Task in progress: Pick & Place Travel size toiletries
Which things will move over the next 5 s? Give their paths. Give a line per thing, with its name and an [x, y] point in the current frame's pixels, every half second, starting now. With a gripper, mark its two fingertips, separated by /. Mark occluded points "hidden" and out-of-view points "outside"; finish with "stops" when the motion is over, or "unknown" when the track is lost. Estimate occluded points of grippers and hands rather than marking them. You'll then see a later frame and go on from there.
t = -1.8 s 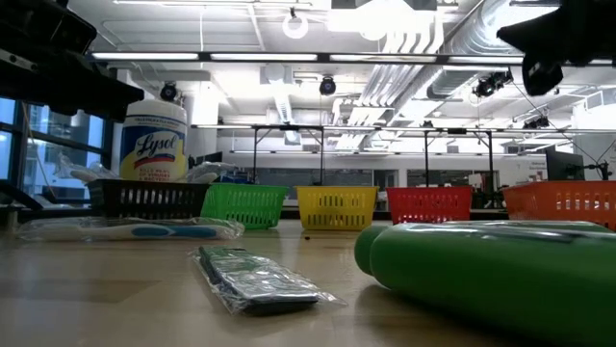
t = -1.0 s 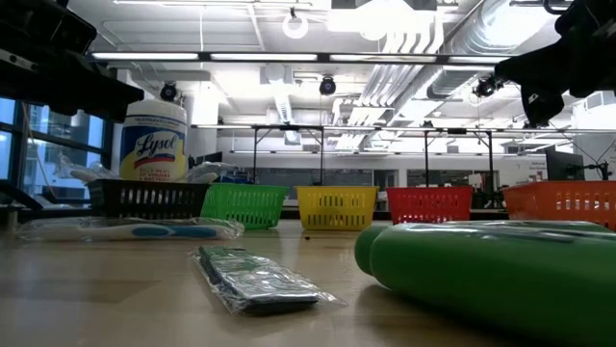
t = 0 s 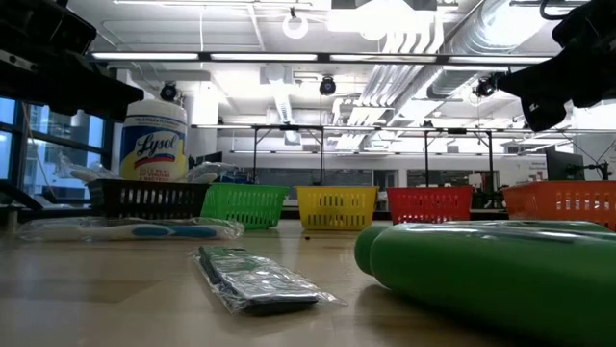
robot's right gripper: [499, 86]/[499, 86] [499, 95]/[499, 95] [498, 100]/[498, 100] [497, 100]/[497, 100] [497, 107]/[497, 107] [497, 110]/[497, 110] [497, 110]/[497, 110] [497, 110]/[497, 110] [498, 111]/[498, 111] [504, 107]/[504, 107] [496, 8]/[496, 8]

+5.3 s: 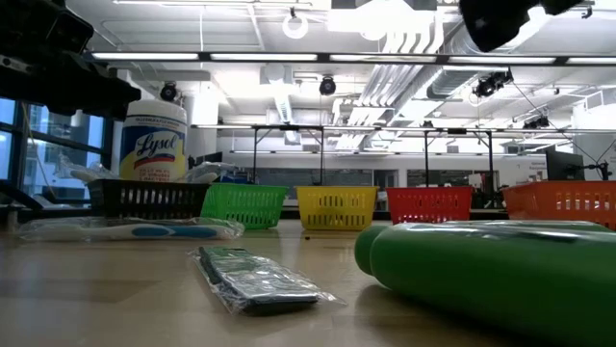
small green bottle: [500, 241] [500, 241] [500, 241] [500, 241] [495, 237] [468, 219] [460, 96] [482, 23] [515, 13] [523, 17] [520, 27]
robot's right gripper: outside/[466, 1] [526, 29]/[452, 66] [564, 138]/[463, 156] [551, 254]/[461, 241] [511, 289]/[457, 269] [467, 266]/[445, 256] [451, 125]/[432, 128] [463, 7]/[448, 23] outside/[489, 11] outside/[501, 11] [516, 19]/[502, 32]

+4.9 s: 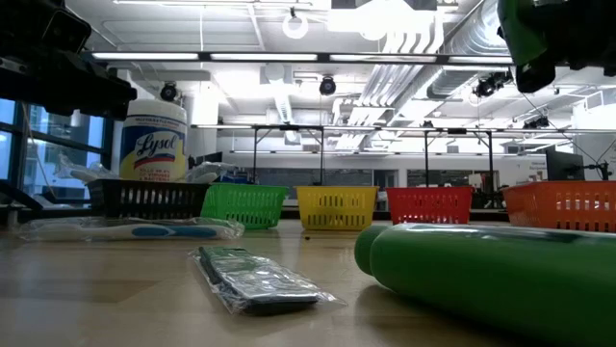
small green bottle: [522, 24] [515, 39] [514, 43] [513, 48] [512, 50] [512, 52] [513, 48] [503, 42] [466, 37] [407, 65] [364, 113]
robot's right gripper: [517, 12]/[503, 26] [510, 33]/[497, 45] [509, 38]/[496, 50] [509, 47]/[496, 58] [508, 48]/[495, 59] [508, 48]/[495, 59] [508, 51]/[495, 62] [503, 34]/[491, 46] [460, 34]/[455, 45] [395, 57]/[396, 68] [352, 112]/[357, 122]

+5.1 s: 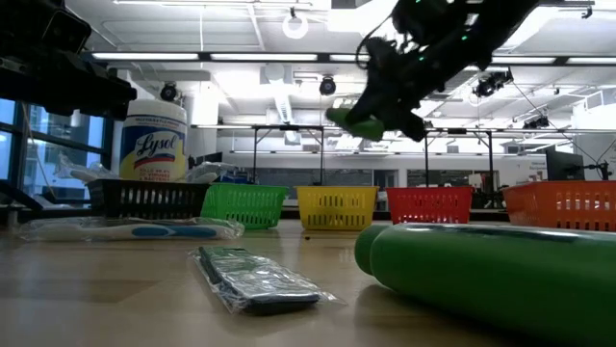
small green bottle: [356, 123] [350, 153] [345, 170] [343, 166] [340, 171] [336, 185] [339, 215] stops
robot's right gripper: [345, 122]/[351, 131] [336, 172]/[346, 177] [340, 176]/[351, 181] [331, 168]/[342, 173] [328, 181]/[340, 185] [323, 194]/[337, 198] [315, 182]/[335, 191] [319, 137]/[335, 147] outside outside outside

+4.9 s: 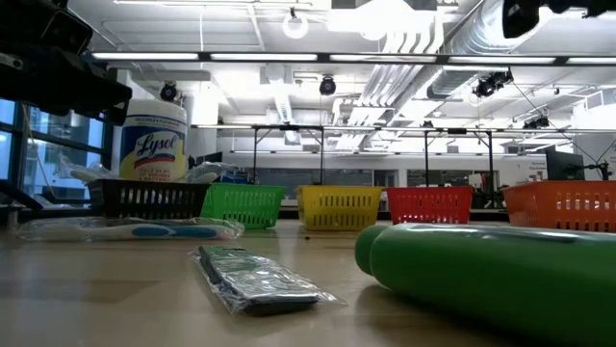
robot's left gripper: [125, 109]/[125, 109] [125, 109]/[125, 109] [125, 109]/[125, 109] [125, 109]/[125, 109] [125, 109]/[125, 109] [127, 109]/[127, 109] [161, 75]/[161, 75] [188, 88]/[188, 88] [200, 147]/[183, 147] [197, 187]/[172, 200] [185, 205]/[160, 221]
robot's right gripper: outside outside [520, 26]/[520, 26] [522, 50]/[522, 50] [533, 46]/[532, 46] [533, 47]/[532, 47] [533, 48]/[532, 48] [534, 51]/[533, 51] stops

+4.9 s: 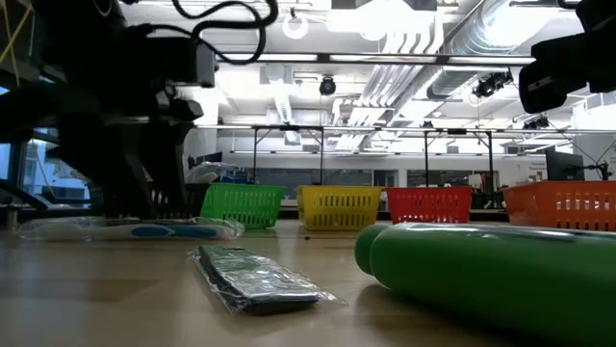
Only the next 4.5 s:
wrapped blue and white toothbrush: [130, 229] [138, 228] [146, 226] [109, 229] [81, 235] [77, 236] [77, 236] [77, 236] [112, 232] [137, 67]
robot's left gripper: [186, 198]/[162, 212] [185, 220]/[162, 239] [194, 227]/[178, 241] [152, 244]/[116, 255] [142, 223]/[93, 230] [125, 212]/[82, 221] [121, 244]/[75, 260] [104, 252]/[99, 254] [138, 240]/[135, 241] [159, 102]/[157, 103]

